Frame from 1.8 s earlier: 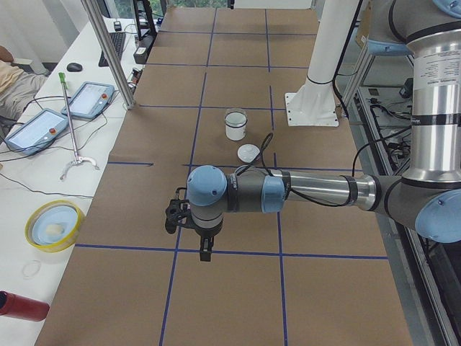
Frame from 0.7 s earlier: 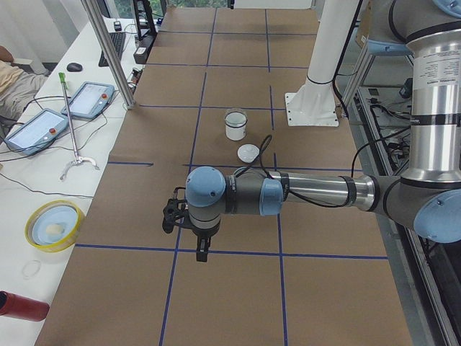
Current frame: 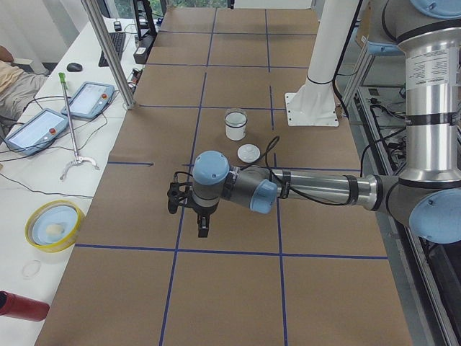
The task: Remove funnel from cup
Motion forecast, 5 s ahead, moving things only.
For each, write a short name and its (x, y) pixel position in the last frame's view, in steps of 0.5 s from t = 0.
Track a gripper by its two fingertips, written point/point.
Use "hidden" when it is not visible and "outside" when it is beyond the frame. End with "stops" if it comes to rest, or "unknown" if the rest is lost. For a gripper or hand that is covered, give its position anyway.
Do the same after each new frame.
clear glass funnel: (236, 117) (236, 117) (236, 117) (236, 117) (236, 117) (235, 117) (235, 117) (235, 116) (236, 107) (216, 113) (196, 119)
robot's left gripper: (202, 231)/(203, 206) (215, 169)/(209, 150) (224, 124)/(214, 109) (230, 109)/(219, 98) (231, 115)/(222, 104) (229, 116)/(221, 107) (229, 116)/(224, 110) (228, 112)/(228, 111) (229, 103)/(229, 103) (213, 90)/(213, 90) (182, 97)/(181, 97)

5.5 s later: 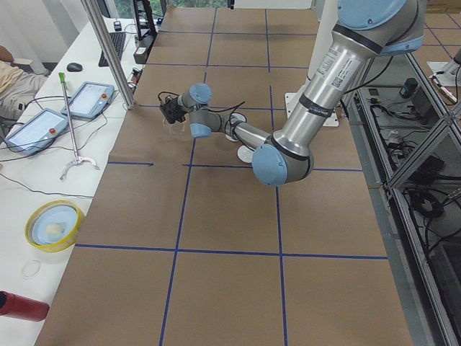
round white lid: (249, 153) (249, 153) (249, 153) (249, 153) (249, 153) (249, 153) (249, 153) (249, 153) (249, 153) (248, 139) (247, 126)
robot's left gripper: (169, 115)/(168, 114) (168, 120)/(167, 119) (169, 123)/(169, 122) (177, 128)/(170, 115) (200, 142)/(190, 126) (237, 154)/(227, 140) (252, 154)/(242, 142) (253, 154)/(245, 144) (253, 153)/(248, 146) (253, 143)/(249, 138) (251, 124)/(247, 120)

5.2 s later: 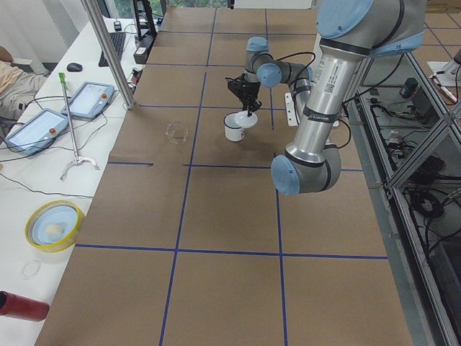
round white lid: (246, 119) (242, 118) (237, 117) stops
robot's left gripper: (249, 116)/(245, 112) (246, 114)/(242, 110) (241, 113)/(237, 109) (237, 115)/(233, 111) (237, 115)/(233, 111) (237, 115)/(234, 111) (238, 115)/(234, 111) (238, 116)/(234, 112) (239, 116)/(235, 112) (239, 117)/(235, 112) (241, 118)/(232, 108)

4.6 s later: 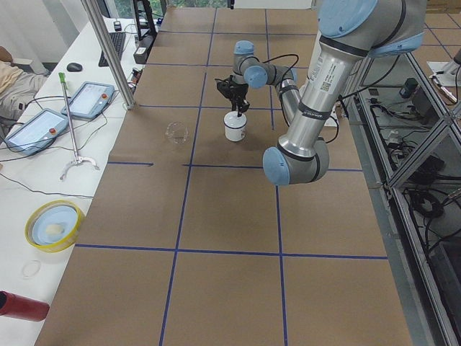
robot's left gripper: (239, 117)/(235, 112) (241, 117)/(232, 107) (225, 122)/(220, 109) (201, 155)/(203, 138) (197, 225)/(205, 201) (212, 271)/(219, 243) (214, 262)/(217, 233) (215, 255)/(219, 227) (211, 251)/(217, 224) (209, 250)/(215, 224) (205, 251)/(212, 224)

